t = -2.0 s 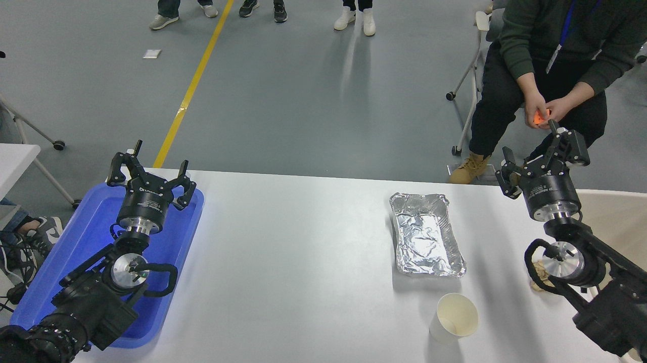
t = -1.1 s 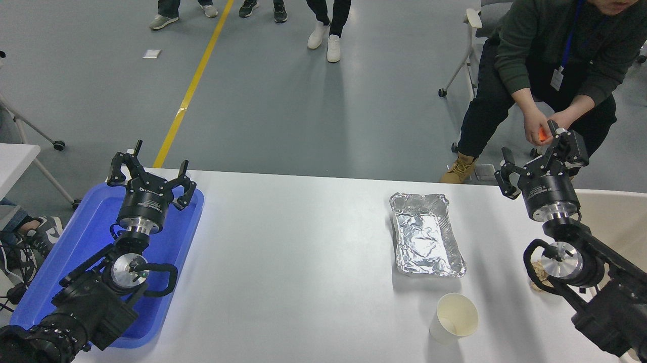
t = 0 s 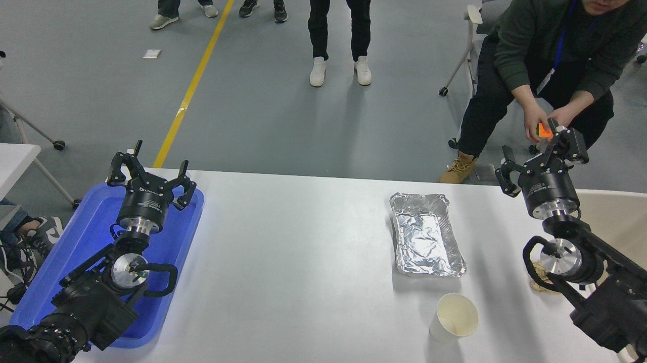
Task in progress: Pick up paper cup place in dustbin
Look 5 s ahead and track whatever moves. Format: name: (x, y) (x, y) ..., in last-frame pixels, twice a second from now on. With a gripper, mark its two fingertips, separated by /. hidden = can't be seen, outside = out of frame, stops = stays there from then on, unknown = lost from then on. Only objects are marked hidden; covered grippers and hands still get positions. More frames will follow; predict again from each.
robot's right gripper: (544, 119)/(502, 144) (539, 119)/(498, 145) (533, 118)/(496, 146) (520, 102)/(507, 138) (497, 110)/(517, 137) (479, 149)/(516, 162) (494, 204)/(542, 211) (492, 240)/(541, 245) (473, 283)/(518, 285) (457, 321)/(499, 320) (455, 325)/(492, 325)

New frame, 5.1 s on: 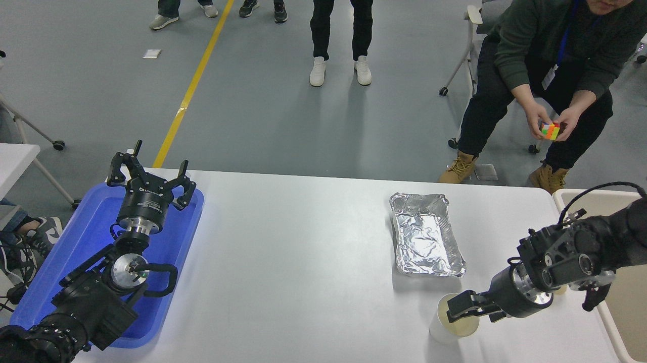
white paper cup: (454, 319) (456, 316) (464, 292) (473, 231) (489, 176) (505, 151) (549, 116) (623, 137) (646, 180) hidden (632, 298)
robot's right gripper: (457, 325)/(491, 324) (477, 322)/(477, 322) (480, 303)/(480, 303) (490, 237)/(490, 237) (510, 183)/(510, 183) (519, 163)/(519, 163) (569, 125)/(569, 125) (645, 151)/(645, 151) outside outside outside

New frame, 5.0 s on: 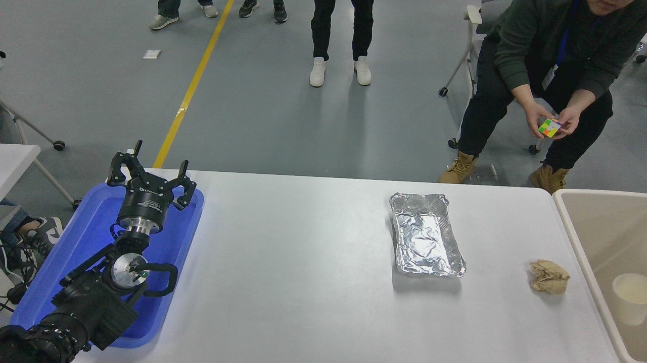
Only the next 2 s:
robot's right gripper: outside outside outside (609, 118)/(637, 150) (502, 86)/(536, 110)

